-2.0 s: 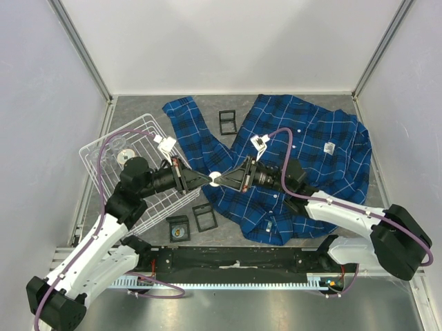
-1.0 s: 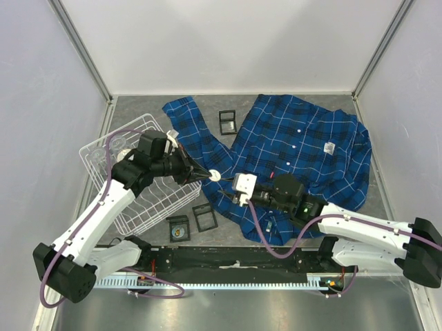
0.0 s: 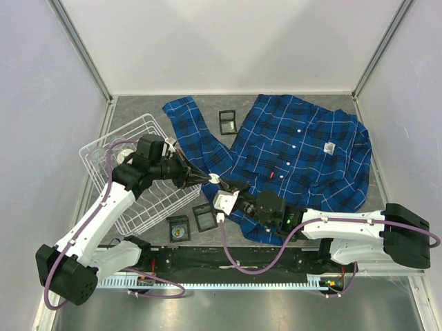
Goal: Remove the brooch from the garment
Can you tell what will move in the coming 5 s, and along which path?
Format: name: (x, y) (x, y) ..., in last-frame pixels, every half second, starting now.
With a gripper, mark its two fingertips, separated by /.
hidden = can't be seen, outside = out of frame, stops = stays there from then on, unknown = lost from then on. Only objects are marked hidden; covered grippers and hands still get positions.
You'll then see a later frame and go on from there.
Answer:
round orange brooch with white back: (214, 179) (220, 160) (225, 142) (230, 126) (228, 123) (225, 125) (226, 126) stops
left gripper: (211, 177)/(210, 179) (209, 171)/(208, 173) (208, 165)/(207, 167) (207, 159)/(206, 161) (208, 159)/(208, 161) (209, 160)/(208, 162) (216, 162)/(215, 165) (224, 165)/(223, 167) (248, 170)/(247, 172) (278, 176)/(276, 178) (304, 182)/(302, 183)
right gripper: (219, 179)/(216, 183) (224, 161)/(222, 165) (229, 143)/(228, 146) (232, 127)/(232, 129) (230, 124)/(230, 126) (227, 126)/(228, 129) (232, 123)/(231, 128) (239, 119)/(236, 127) (259, 132)/(256, 140) (287, 157)/(286, 163) (313, 180)/(314, 185)

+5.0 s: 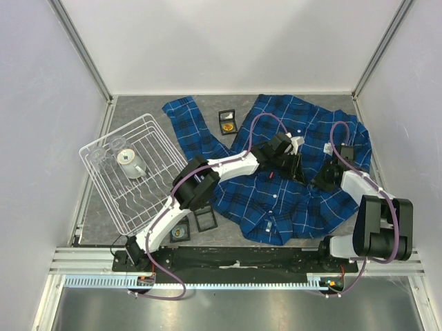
round brooch with white back: (312, 186) (313, 186) (312, 186) hidden hidden hidden (299, 179) (302, 182) (304, 186) stops
left gripper: (306, 183)/(303, 183) (303, 181)/(301, 182) (296, 183)/(293, 183) (295, 189)/(291, 189) (294, 191)/(291, 191) (294, 185)/(291, 186) (296, 181)/(292, 182) (297, 180)/(294, 181) (299, 180)/(295, 181) (299, 180)/(296, 181) (298, 183)/(295, 184)
right gripper: (313, 180)/(314, 185) (312, 181)/(315, 186) (306, 181)/(317, 186) (298, 181)/(309, 186) (296, 179)/(307, 184) (297, 177)/(303, 182) (299, 178)/(301, 182) (302, 180)/(304, 184) (305, 183)/(307, 187) stops

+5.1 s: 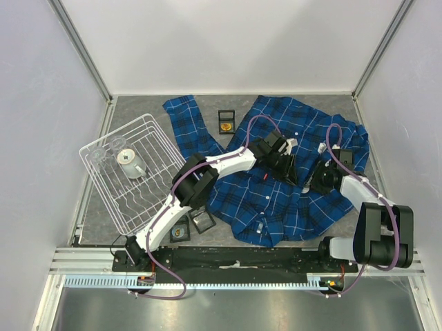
left gripper: (298, 184)/(294, 185) (298, 184)/(294, 185) (298, 185)/(294, 185) (302, 184)/(298, 185) (299, 186)/(296, 187) (299, 187)/(296, 187) (302, 186)/(298, 186) (303, 186)/(300, 186) (303, 188)/(299, 188) (303, 190)/(299, 190) (304, 193)/(301, 192)

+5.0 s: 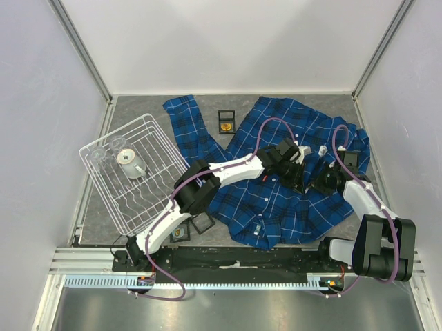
left gripper: (304, 193)/(301, 192) (305, 192)/(302, 192) (306, 191)/(303, 191) (307, 190)/(304, 191) (310, 188)/(307, 190) (311, 188)/(308, 189) (314, 178)/(310, 179) (311, 186)/(308, 187) (309, 193)/(306, 194) stops

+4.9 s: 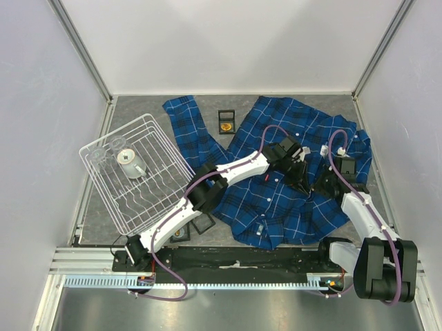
round brooch with white back: (310, 194) (307, 192) (308, 195) (309, 196) hidden (263, 159) (243, 177) (233, 189) (232, 190) (231, 190) (227, 172)
left gripper: (311, 193)/(308, 194) (311, 178)/(307, 178) (307, 180)/(303, 181) (300, 192)/(297, 192) (307, 187)/(304, 187) (269, 158)/(267, 160) (238, 168)/(236, 170) (231, 179)/(230, 181) (231, 184)/(230, 186) (231, 184)/(229, 186) (225, 168)/(224, 171)
right gripper: (311, 188)/(314, 190) (309, 189)/(311, 192) (309, 191)/(312, 194) (311, 189)/(314, 191) (319, 176)/(323, 179) (279, 158)/(281, 161) (246, 171)/(247, 174) (235, 183)/(237, 185) (233, 183)/(234, 186) (232, 182)/(233, 185) (232, 165)/(232, 169)

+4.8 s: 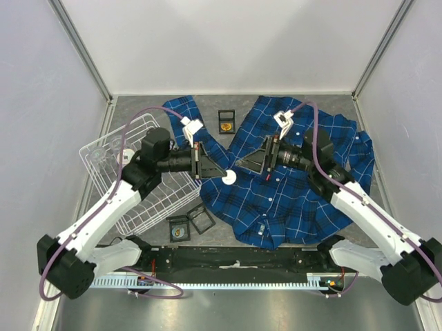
round brooch with white back: (229, 177) (224, 160) (222, 157) (220, 156) (220, 158) (217, 159) (215, 160) (214, 161) (215, 162) (215, 163) (214, 166)
left gripper: (227, 173)/(226, 176) (220, 159)/(220, 161) (218, 156)/(218, 159) (217, 156)/(216, 158) (216, 158)/(216, 161) (214, 160)/(213, 162) (212, 161)/(211, 163) (211, 161)/(210, 164) (212, 162)/(211, 164) (212, 163)/(211, 166) (212, 167)/(211, 169)
right gripper: (235, 163)/(236, 165) (227, 170)/(223, 178) (224, 164)/(221, 171) (221, 161)/(219, 166) (216, 162)/(215, 165) (213, 163)/(213, 165) (212, 164)/(211, 167) (215, 162)/(213, 167) (213, 163)/(212, 166) (213, 164)/(212, 167) (213, 167)/(212, 170)

